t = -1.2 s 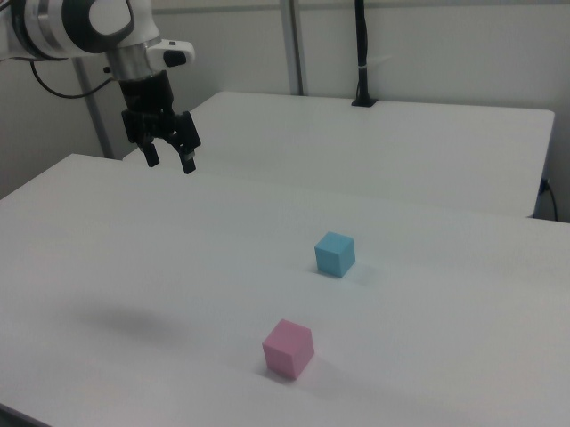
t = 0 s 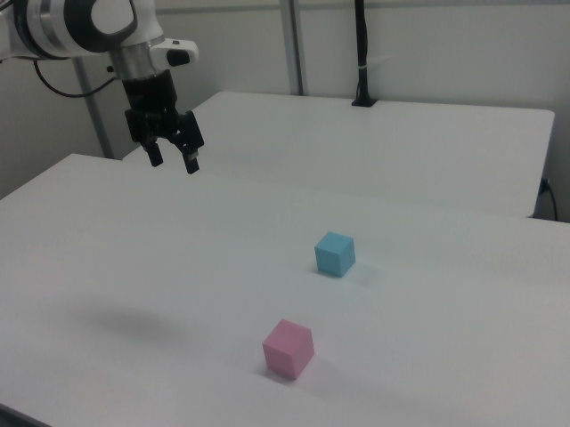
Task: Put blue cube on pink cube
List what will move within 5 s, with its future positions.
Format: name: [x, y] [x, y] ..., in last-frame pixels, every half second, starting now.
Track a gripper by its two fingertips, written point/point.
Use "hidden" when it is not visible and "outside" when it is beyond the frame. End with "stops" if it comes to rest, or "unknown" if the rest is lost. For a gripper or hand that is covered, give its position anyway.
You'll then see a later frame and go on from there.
blue cube: [335, 254] [335, 254] [335, 254] [335, 254] [335, 254] [335, 254] [335, 254] [335, 249] [337, 222] [330, 204] [306, 206]
gripper: [194, 172]/[160, 166] [195, 172]/[161, 167] [234, 167]/[201, 160] [299, 171]/[267, 163] [336, 207]/[306, 199] [345, 240]/[312, 232] [353, 257]/[320, 249] [348, 262]/[327, 257] [351, 239]/[330, 233] [348, 201]/[325, 196] [341, 197]/[316, 190]

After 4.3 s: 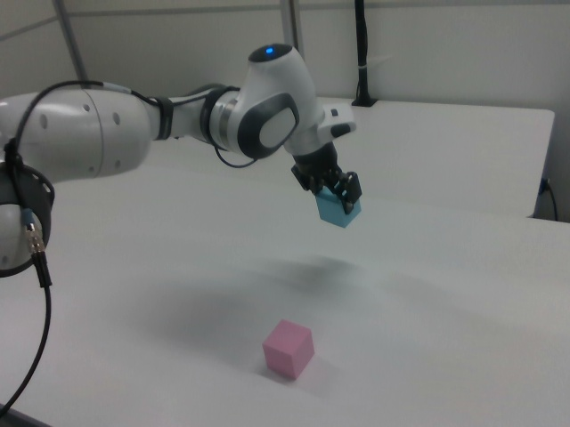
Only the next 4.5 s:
blue cube: [338, 204] [315, 206] [291, 208] [278, 236] [271, 277] [275, 303] [286, 321] [290, 325] stops
gripper: [351, 213]/[329, 206] [349, 195]/[325, 189] [313, 208]/[288, 199] [282, 238]/[256, 231] [280, 284]/[254, 278] [292, 315]/[265, 310] [302, 329]/[276, 324] [313, 334]/[274, 326] [312, 310]/[270, 300] [289, 222]/[246, 213]

